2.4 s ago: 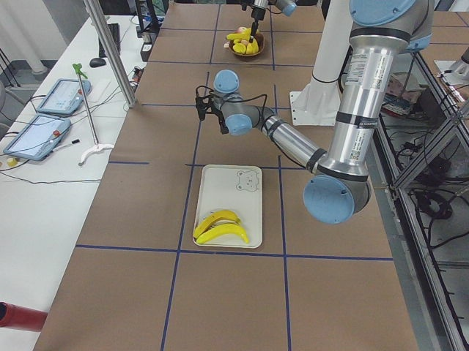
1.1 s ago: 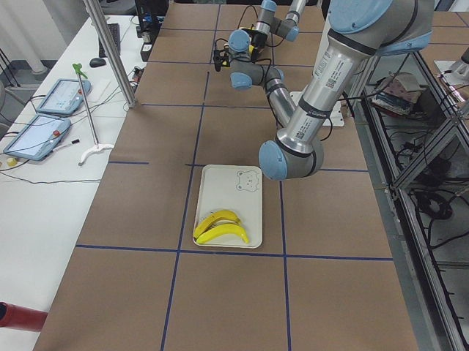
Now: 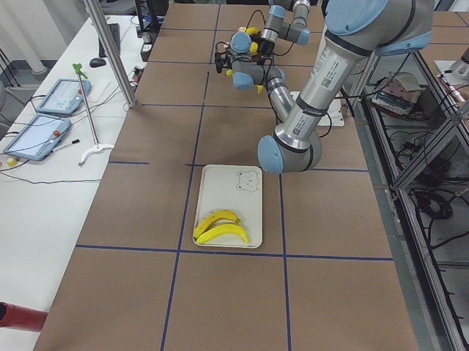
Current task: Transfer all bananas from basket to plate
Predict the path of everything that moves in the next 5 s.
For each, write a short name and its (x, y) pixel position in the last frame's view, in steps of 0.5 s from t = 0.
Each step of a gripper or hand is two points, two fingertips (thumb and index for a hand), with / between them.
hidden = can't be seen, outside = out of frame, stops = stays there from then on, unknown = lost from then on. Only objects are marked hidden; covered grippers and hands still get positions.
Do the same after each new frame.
yellow banana: (245, 78) (245, 79) (236, 95) (226, 116) (225, 147) (223, 172) (222, 192) (220, 200) (218, 204) stops
robot's left gripper: (236, 81)/(235, 71) (236, 80)/(235, 75) (227, 94)/(226, 88) (214, 120)/(211, 114) (211, 157)/(207, 152) (213, 187)/(208, 183) (209, 206)/(204, 201) (207, 212)/(197, 202) (209, 187)/(197, 171) (220, 158)/(211, 142) (224, 149)/(216, 132)
robot's right gripper: (255, 81)/(255, 82) (254, 80)/(254, 81) (257, 71)/(258, 71) (255, 66)/(257, 62) (248, 59)/(251, 53) (247, 54)/(250, 46) (246, 50)/(247, 41) (246, 49)/(247, 41) (249, 40)/(248, 31) (253, 35)/(250, 25) (252, 31)/(245, 21)

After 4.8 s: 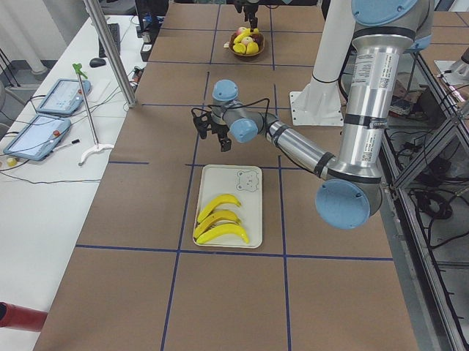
yellow banana: (244, 35) (244, 35) (244, 35) (244, 35) (242, 33) (238, 34) (234, 35) (238, 42) (245, 57) (249, 74) (252, 81)
robot's left gripper: (223, 151)/(215, 135) (224, 148)/(217, 131) (225, 147)/(217, 131) (225, 147)/(217, 131) (225, 147)/(217, 130) (225, 145)/(217, 128) (223, 129)/(217, 112) (226, 109)/(221, 92) (232, 94)/(227, 77) (237, 86)/(232, 68) (240, 84)/(235, 67)
robot's right gripper: (252, 32)/(247, 22) (251, 32)/(244, 23) (254, 36)/(247, 28) (254, 35)/(248, 29) (252, 35)/(249, 31) (253, 33)/(250, 30) (246, 37)/(244, 34) (246, 45)/(244, 44) (251, 62)/(249, 61) (258, 78)/(257, 78) (262, 86)/(260, 86)

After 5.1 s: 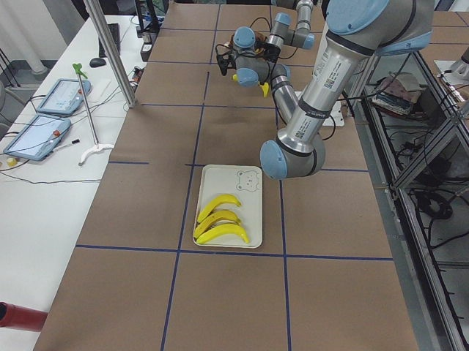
yellow banana: (253, 81) (253, 81) (253, 82) (252, 84) (244, 95) (237, 107) (230, 124) (224, 150) (220, 173) (219, 186) (219, 192)
hand on the left: outside outside outside outside outside outside outside outside (49, 4)/(48, 8) (47, 4)/(45, 8) (39, 4)/(37, 8)
hand on the right: outside outside outside outside outside outside (109, 13)/(115, 15) (108, 12)/(112, 15) outside outside (74, 11)/(77, 15)
robot's left gripper: (241, 84)/(235, 67) (245, 86)/(239, 70) (244, 84)/(241, 75) (244, 83)/(242, 76) (242, 87)/(240, 80) (229, 106)/(226, 99) (220, 127)/(217, 121) (213, 156)/(208, 151) (209, 181)/(203, 176) (207, 197)/(201, 192) (213, 205)/(201, 190)
robot's right gripper: (262, 86)/(260, 86) (262, 86)/(260, 87) (262, 86)/(260, 86) (262, 84)/(259, 86) (262, 82)/(259, 84) (258, 82)/(256, 82) (255, 72)/(254, 69) (246, 62)/(246, 55) (245, 53)/(244, 46) (246, 52)/(244, 44) (245, 49)/(243, 41)

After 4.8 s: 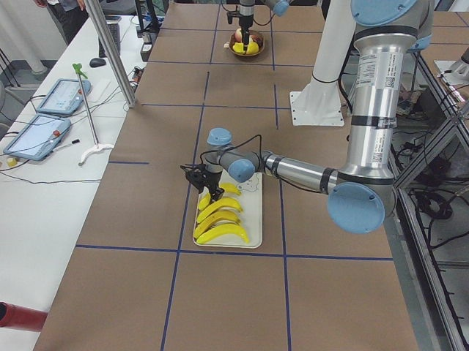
hand on the left: (45, 4)/(44, 7) (31, 5)/(29, 9) (16, 7)/(14, 11) (9, 8)/(7, 12) outside outside outside outside outside (30, 30)/(27, 35) (24, 37)/(21, 43)
hand on the right: (80, 6)/(82, 10) (67, 16)/(71, 21) (55, 27)/(59, 32) (48, 32)/(54, 37) outside outside outside outside outside outside outside
robot's left gripper: (212, 204)/(202, 193) (212, 205)/(201, 188) (211, 222)/(207, 201) (211, 245)/(216, 222) (223, 254)/(228, 229) (226, 252)/(230, 226) (226, 258)/(231, 231) (225, 259)/(230, 232) (228, 259)/(233, 233) (233, 262)/(238, 235) (237, 263)/(242, 236)
robot's right gripper: (246, 51)/(244, 43) (243, 43)/(240, 35) (240, 26)/(236, 18) (243, 10)/(237, 3) (248, 5)/outside (250, 5)/outside stops

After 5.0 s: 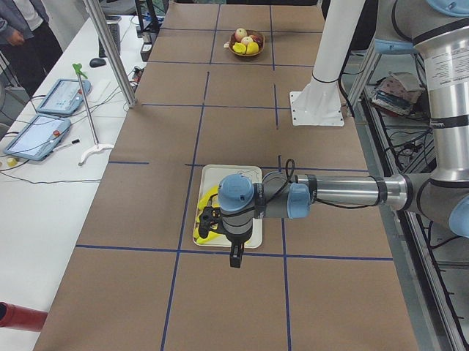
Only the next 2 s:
hand on the left: (23, 38)/(20, 44) outside outside outside (44, 46)/(45, 59)

